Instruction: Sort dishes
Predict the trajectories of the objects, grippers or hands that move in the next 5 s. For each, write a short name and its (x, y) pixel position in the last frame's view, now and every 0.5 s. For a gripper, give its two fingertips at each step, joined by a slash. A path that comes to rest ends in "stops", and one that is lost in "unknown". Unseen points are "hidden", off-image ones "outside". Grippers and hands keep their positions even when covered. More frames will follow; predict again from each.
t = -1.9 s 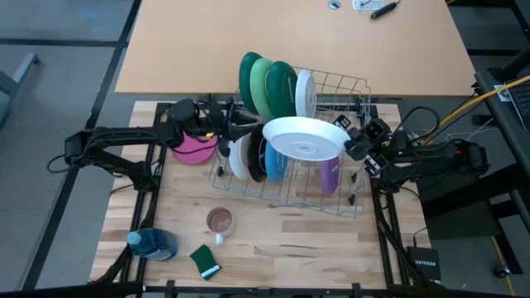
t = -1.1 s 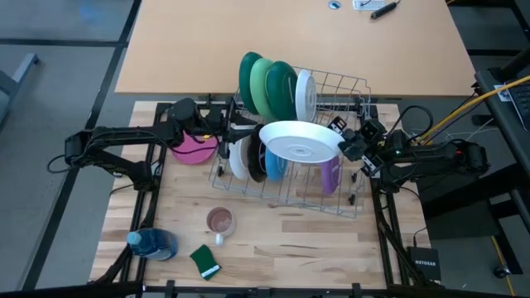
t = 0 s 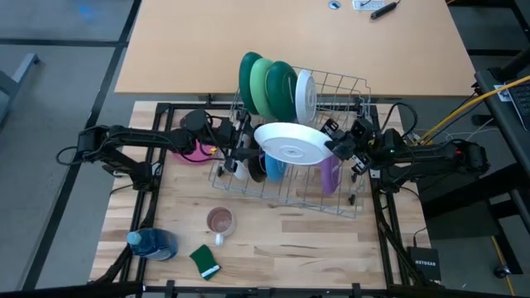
large white plate: (294, 144) (292, 146) (291, 144) (291, 126) (308, 100) (321, 80) (321, 82) (320, 85) (319, 87) stops
robot's left gripper: (268, 141)/(265, 153) (270, 146)/(268, 151) (270, 151)/(269, 154) (270, 139)/(269, 141) (278, 105)/(278, 107) (317, 82)/(318, 82) (318, 74)/(319, 74) (317, 78)/(318, 78) stops
robot's right gripper: (325, 140)/(325, 139) (323, 139)/(322, 138) (325, 136)/(320, 131) (349, 131)/(345, 122) (372, 120)/(374, 111) (385, 104)/(390, 96) (377, 103)/(382, 96) (362, 103)/(369, 100) (365, 117)/(371, 116) (362, 130)/(368, 129) (354, 135)/(360, 133)

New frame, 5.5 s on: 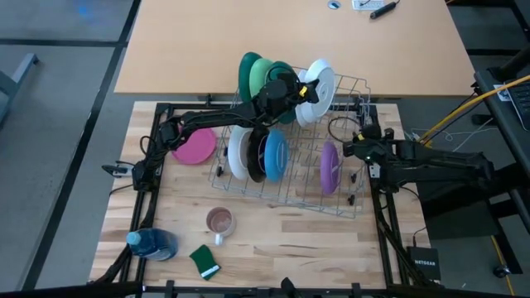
large white plate: (318, 90) (318, 90) (318, 90) (315, 94) (310, 96) (310, 103) (313, 100) (317, 104) stops
dark green plate: (253, 84) (253, 84) (249, 84) (246, 85) (242, 88) (238, 91) stops
light green plate: (265, 89) (265, 89) (261, 89) (258, 90) (254, 93) stops
dark green plate: (282, 92) (282, 92) (279, 92) (275, 93) (271, 96) stops
white plate: (306, 98) (306, 98) (302, 98) (299, 99) (297, 101) stops
pale white plate: (241, 151) (241, 151) (237, 151) (235, 153) (234, 156) stops
black plate: (259, 153) (259, 154) (255, 154) (252, 155) (251, 158) stops
blue plate: (277, 155) (277, 155) (272, 155) (269, 156) (268, 159) stops
robot's left gripper: (317, 79)/(318, 79) (317, 79)/(318, 79) (317, 79)/(318, 79) (315, 81)/(316, 81) (308, 78)/(310, 78) (308, 81)/(309, 80) (308, 76)/(311, 76) (307, 76)/(312, 76) (313, 68)/(317, 68) (316, 68)/(321, 71) (301, 92)/(305, 97)
robot's right gripper: (353, 133)/(359, 131) (365, 137)/(371, 136) (356, 143)/(361, 142) (351, 144)/(357, 142) (351, 145)/(356, 143) (349, 145)/(354, 143) (349, 145)/(354, 143) (348, 146)/(354, 144) (350, 144)/(355, 142) stops

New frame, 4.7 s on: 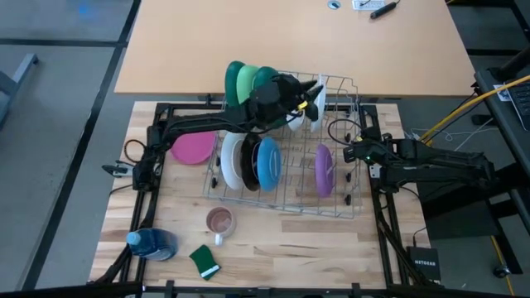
robot's left gripper: (317, 78)/(322, 82) (286, 95)/(291, 100) (230, 116)/(233, 122) (199, 129)/(202, 135) (187, 148)/(191, 152) (188, 162)/(191, 167) (190, 162)/(193, 167) (197, 159)/(201, 165) (198, 161)/(201, 165) (199, 163)/(199, 164) (200, 159)/(200, 159)
robot's right gripper: (352, 141)/(358, 139) (357, 142)/(363, 140) (363, 138)/(368, 136) (361, 141)/(367, 139) (361, 142)/(366, 140) (359, 145)/(364, 143) stops

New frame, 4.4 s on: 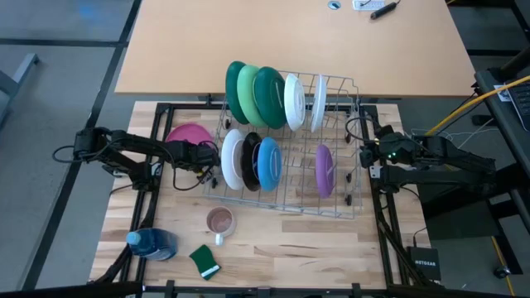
pink plate: (189, 144) (187, 143) (185, 142) (186, 116) (187, 91) (234, 103) (272, 143) (283, 151) (293, 159) (297, 164) (298, 167)
robot's left gripper: (199, 163)/(199, 163) (201, 161)/(201, 161) (197, 154)/(197, 154) (195, 128)/(195, 128) (186, 106)/(186, 106) (225, 119)/(225, 119) (257, 160)/(257, 160) (286, 170)/(286, 170) (297, 170)/(297, 170) stops

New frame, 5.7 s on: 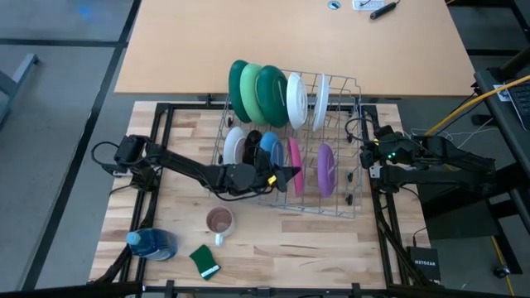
pink plate: (295, 166) (296, 169) (301, 166) (306, 156) (305, 156) (305, 157) (306, 160) (305, 160) (299, 167) (291, 176) (288, 179)
robot's left gripper: (300, 167)/(300, 167) (301, 175)/(301, 175) (303, 170)/(303, 170) (307, 159)/(307, 159) (307, 158)/(307, 158) (307, 161)/(307, 161) (308, 164)/(308, 164) (306, 162)/(306, 162) (302, 157)/(304, 157) stops

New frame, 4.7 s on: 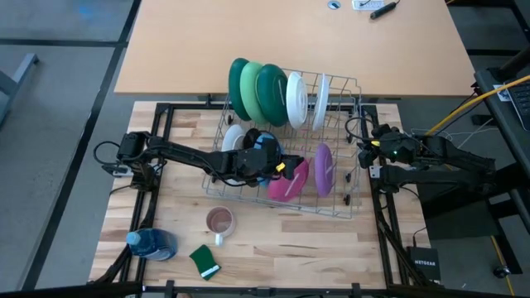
pink plate: (288, 179) (288, 179) (288, 179) (288, 179) (288, 179) (289, 179) (290, 177) (294, 174) (297, 168) (298, 164) (298, 163)
robot's left gripper: (300, 156)/(303, 157) (301, 151)/(304, 155) (291, 175)/(292, 182) (262, 194)/(260, 201) (264, 185)/(264, 187) (268, 189)/(268, 190) (269, 195)/(269, 196) (279, 191)/(279, 192) (288, 185)/(288, 185) (287, 185)/(287, 185) (277, 178)/(277, 178)

